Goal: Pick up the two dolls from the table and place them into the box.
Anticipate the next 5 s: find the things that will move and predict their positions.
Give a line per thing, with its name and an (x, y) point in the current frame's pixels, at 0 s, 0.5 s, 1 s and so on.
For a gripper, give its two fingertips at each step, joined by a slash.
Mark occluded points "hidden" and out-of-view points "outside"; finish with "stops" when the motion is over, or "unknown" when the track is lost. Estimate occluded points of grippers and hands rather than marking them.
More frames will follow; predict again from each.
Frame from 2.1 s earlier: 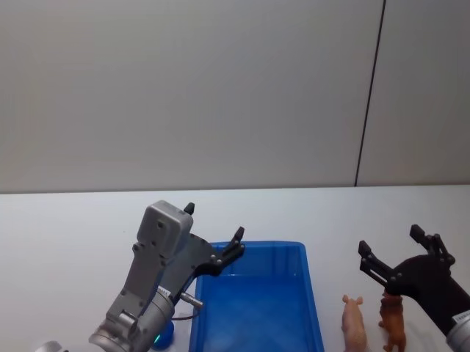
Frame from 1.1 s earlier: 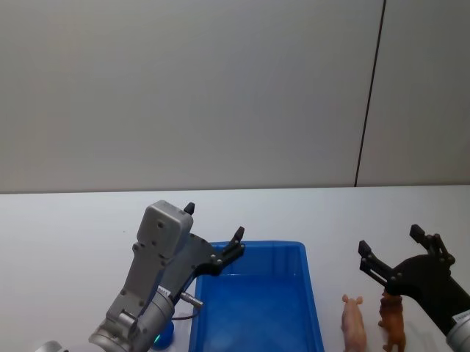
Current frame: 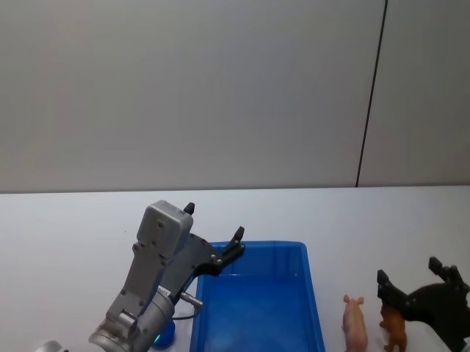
brown toy lion: (394, 321) (394, 321) (394, 321) (394, 318) (394, 306) (387, 279) (349, 261) (297, 270) (250, 307) stops
robot's right gripper: (380, 275)/(428, 262) (378, 303)/(427, 290) (375, 323)/(423, 311) (381, 329)/(409, 322) (389, 323)/(405, 319) (384, 290)/(401, 286) (343, 274)/(358, 268) (295, 277)/(310, 270) (275, 279)/(306, 263) (291, 279)/(334, 259) (321, 289)/(367, 273)

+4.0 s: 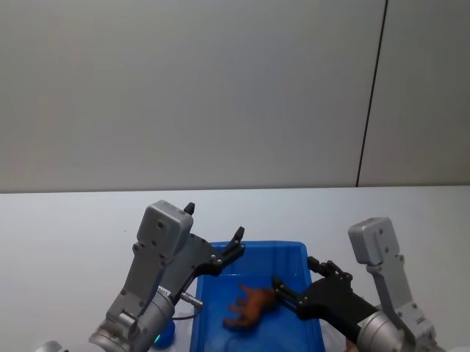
pink toy pig: (355, 326) (355, 326) (355, 326) (355, 326) (355, 326) (354, 319) (353, 307) (352, 295) (312, 311) (263, 333) (259, 335)
robot's right gripper: (275, 279)/(306, 263) (291, 279)/(334, 259) (321, 289)/(367, 273) (333, 315)/(380, 299) (330, 331)/(376, 316) (332, 331)/(363, 320) (348, 327)/(366, 321) (346, 305)/(364, 300) (302, 283)/(319, 275) (265, 279)/(294, 265) (273, 279)/(317, 260)

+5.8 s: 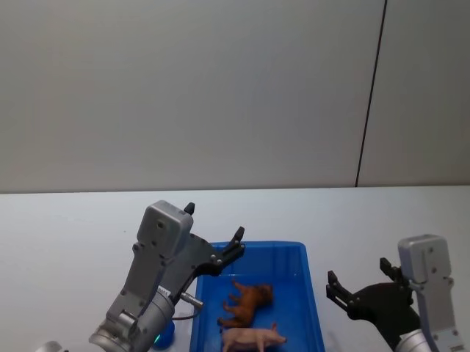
blue rubber duck: (159, 330) (159, 330) (159, 330) (159, 330) (159, 330) (161, 318) (162, 303) (164, 288) (198, 255) (231, 242) (259, 241)
robot's left gripper: (191, 206)/(238, 230) (171, 217)/(219, 238) (143, 245)/(190, 263) (133, 272)/(178, 287) (130, 292)/(173, 306) (140, 305)/(170, 315) (151, 305)/(164, 310) (157, 273)/(166, 276) (190, 237)/(197, 241) (239, 223)/(245, 227) (257, 218)/(263, 222)
robot's right gripper: (331, 276)/(379, 263) (340, 276)/(390, 263) (343, 276)/(393, 264) stops

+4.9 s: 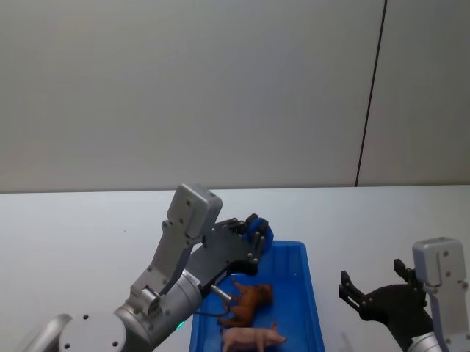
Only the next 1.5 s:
blue rubber duck: (258, 236) (264, 259) (270, 281) (276, 304)
robot's left gripper: (255, 219)/(261, 223) (260, 215)/(270, 222) (253, 207)/(285, 227) (247, 203)/(291, 232)

